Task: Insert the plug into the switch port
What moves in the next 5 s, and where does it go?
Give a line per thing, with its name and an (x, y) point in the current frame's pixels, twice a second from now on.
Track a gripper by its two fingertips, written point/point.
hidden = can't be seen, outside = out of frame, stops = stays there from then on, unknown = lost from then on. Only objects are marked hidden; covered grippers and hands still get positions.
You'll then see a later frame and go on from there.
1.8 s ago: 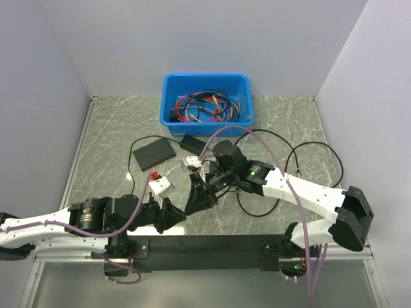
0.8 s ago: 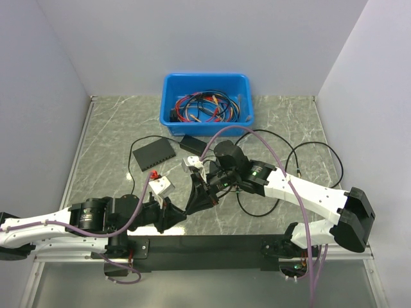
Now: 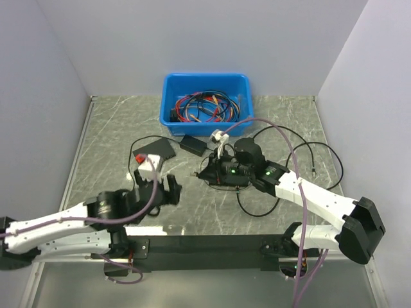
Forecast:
black network switch: (154, 154) (154, 154) (154, 154) (156, 157) (167, 168) (169, 170) (170, 170) (170, 175) (168, 187) (168, 187) (173, 188)
black ethernet cable with plug: (260, 151) (261, 151) (262, 151) (263, 151) (263, 151) (267, 153) (268, 153) (268, 153) (268, 153) (268, 158) (268, 160)
robot's left gripper: (161, 182)/(181, 185) (141, 149)/(157, 142) (141, 139)/(154, 134) (145, 146)/(156, 141) (155, 161)/(166, 157) (154, 167)/(165, 163) (165, 151)/(176, 148) (171, 150)/(177, 149) (162, 164)/(168, 163) (157, 170)/(166, 168) (161, 172)/(171, 168)
robot's right gripper: (198, 176)/(199, 175) (205, 176)/(206, 175) (207, 178)/(208, 177) (210, 179)/(211, 178) (210, 178)/(211, 178) (211, 186)/(212, 185) (210, 183)/(211, 183) (210, 185)/(211, 184) (210, 184)/(211, 184) (203, 193)/(204, 192) (202, 193)/(203, 193)

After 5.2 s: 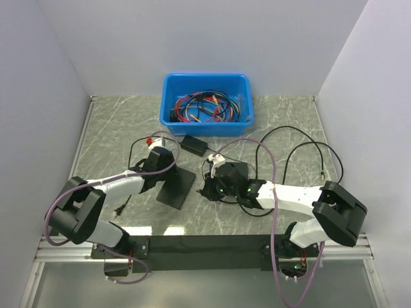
black ethernet cable with plug: (268, 160) (267, 166) (267, 169) (266, 169) stops
robot's left gripper: (169, 172)/(178, 170) (173, 174)/(183, 173) (168, 180)/(182, 178) (169, 183)/(182, 180) (171, 183)/(183, 180) (171, 183)/(183, 180) (171, 182)/(183, 180) (170, 181)/(182, 178) stops
robot's right gripper: (202, 193)/(203, 193) (203, 202)/(204, 201) (197, 206)/(199, 205) (195, 205)/(196, 205) (194, 204)/(196, 203) (194, 203)/(195, 202) (193, 204)/(195, 203) stops

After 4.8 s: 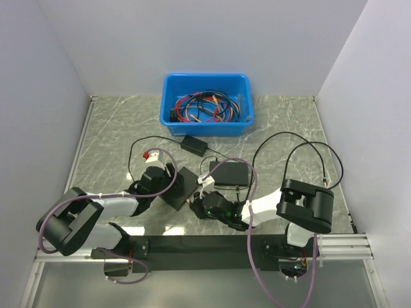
robot's left gripper: (171, 179)/(183, 177) (171, 178)/(183, 177) (172, 178)/(183, 176) (170, 176)/(182, 175) (174, 174)/(186, 173) stops
robot's right gripper: (190, 205)/(192, 205) (191, 204)/(192, 203) (190, 205)/(191, 204) (188, 204)/(189, 203) (188, 202)/(189, 201) (188, 203)/(189, 202) (188, 201)/(190, 200) (190, 200)/(191, 199) (190, 198)/(191, 197) (190, 197)/(192, 196) (190, 193)/(191, 192)

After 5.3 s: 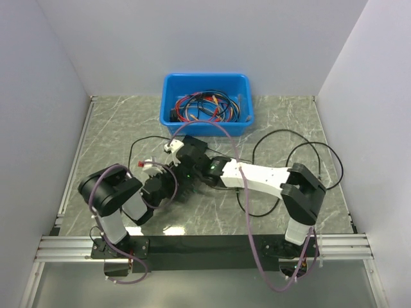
black network switch: (187, 184) (189, 199) (195, 205) (195, 205) (195, 205) (185, 203) (180, 192) (179, 188) stops
robot's left gripper: (176, 174)/(186, 171) (176, 177)/(184, 173) (189, 187)/(198, 185) (184, 191)/(196, 189) (179, 194)/(191, 191) (177, 193)/(189, 190) (165, 184)/(179, 179) (163, 180)/(177, 175) (161, 172)/(176, 169) (162, 178)/(176, 177) (163, 179)/(177, 178)
robot's right gripper: (177, 179)/(178, 178) (173, 177)/(174, 176) (181, 164)/(190, 158) (197, 188)/(208, 182) (200, 208)/(212, 203) (188, 204)/(201, 200) (180, 185)/(193, 183) (181, 182)/(195, 179) (193, 167)/(207, 164) (229, 179)/(243, 176) (240, 181)/(254, 179)

